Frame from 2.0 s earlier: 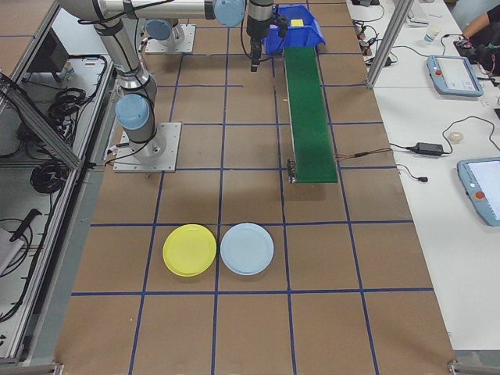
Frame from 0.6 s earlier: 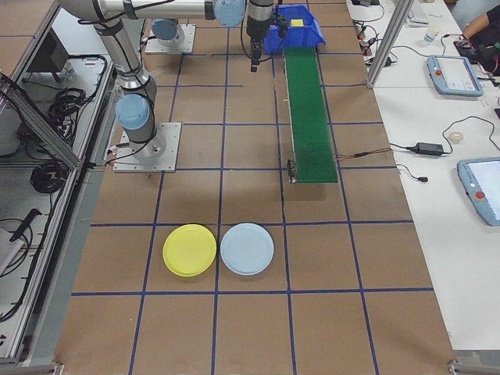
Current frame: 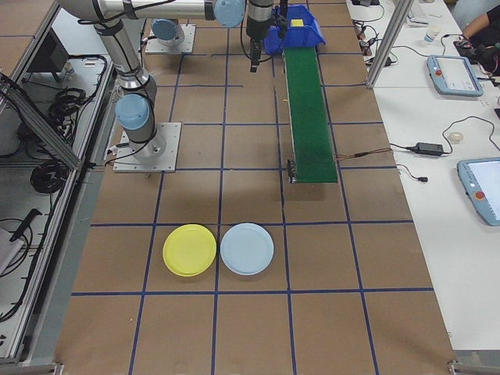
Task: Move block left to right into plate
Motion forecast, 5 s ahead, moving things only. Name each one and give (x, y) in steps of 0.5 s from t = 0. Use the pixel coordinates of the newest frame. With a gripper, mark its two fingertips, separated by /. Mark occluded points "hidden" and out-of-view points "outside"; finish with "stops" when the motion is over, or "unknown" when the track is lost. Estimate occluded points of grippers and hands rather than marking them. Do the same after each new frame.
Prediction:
purple block: hidden hidden hidden (285, 13) (295, 15) (300, 29) (302, 46) (302, 53) hidden hidden hidden
robot's left gripper: (285, 20)/(285, 30) (282, 30)/(282, 37) (281, 33)/(281, 37) (290, 16)/(290, 19) (300, 9)/(301, 12) (308, 34)/(308, 38) (305, 42)/(305, 52) (306, 35)/(305, 45) (308, 14)/(309, 26) (306, 13)/(307, 24) (301, 26)/(302, 34)
robot's right gripper: (250, 58)/(250, 73) (250, 58)/(250, 73) (250, 58)/(250, 73) (250, 58)/(250, 73) (250, 58)/(250, 73) (251, 59)/(251, 74) (260, 60)/(261, 77) (282, 69)/(283, 86) (298, 74)/(300, 92) (304, 77)/(304, 95) (304, 77)/(303, 96)

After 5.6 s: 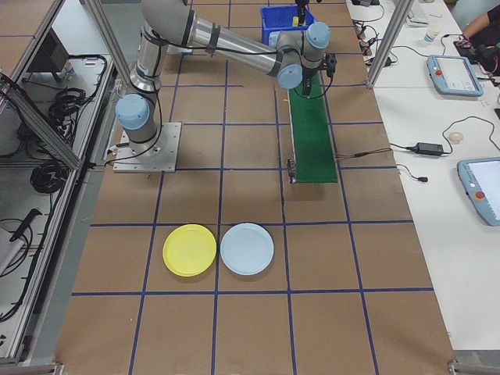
purple block: hidden hidden (306, 84) (307, 87) (307, 91) (313, 102) (311, 124) (284, 177) (266, 213) (254, 234) (251, 239)
yellow block: (298, 23) (297, 25) (297, 27) hidden hidden hidden hidden (304, 63) (304, 66) (305, 71) hidden
robot's left gripper: (303, 29)/(303, 33) (301, 16)/(302, 20) (300, 27)/(300, 31) (304, 44)/(304, 50) (304, 45)/(305, 55) (302, 29)/(303, 40) outside/(285, 6) outside outside outside outside
robot's right gripper: (304, 77)/(303, 96) (304, 76)/(303, 95) (304, 78)/(303, 96) (304, 78)/(302, 97) (304, 80)/(303, 98) (303, 94)/(303, 98) (312, 121)/(314, 125) (284, 177)/(286, 181) (239, 224)/(241, 231) (235, 231)/(244, 255) (236, 218)/(242, 243)

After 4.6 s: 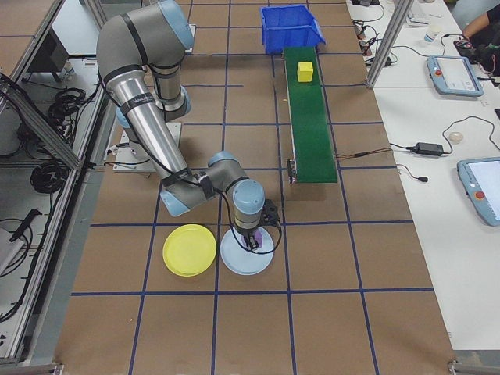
yellow block: (305, 72) hidden hidden hidden (308, 93) (309, 98) (310, 103) (312, 110) (280, 145) (239, 186) (199, 227)
robot's right gripper: (236, 231)/(245, 256) (240, 208)/(246, 233) (279, 147)/(282, 168) (299, 108)/(297, 127) (303, 88)/(298, 107) (304, 88)/(301, 108) (308, 93)/(306, 109) (307, 112)/(308, 115) (294, 147)/(295, 150) (233, 203)/(233, 205) (187, 221)/(184, 247)

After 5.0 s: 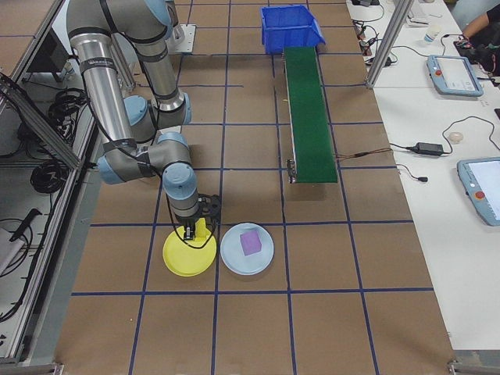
yellow block: (196, 230) (192, 234) (188, 239) stops
robot's right gripper: (186, 221)/(183, 247) (180, 229)/(178, 256) (219, 206)/(221, 231) (269, 140)/(272, 160) (271, 84)/(270, 100) (265, 54)/(263, 70) (265, 47)/(263, 63) (266, 55)/(266, 70) stops

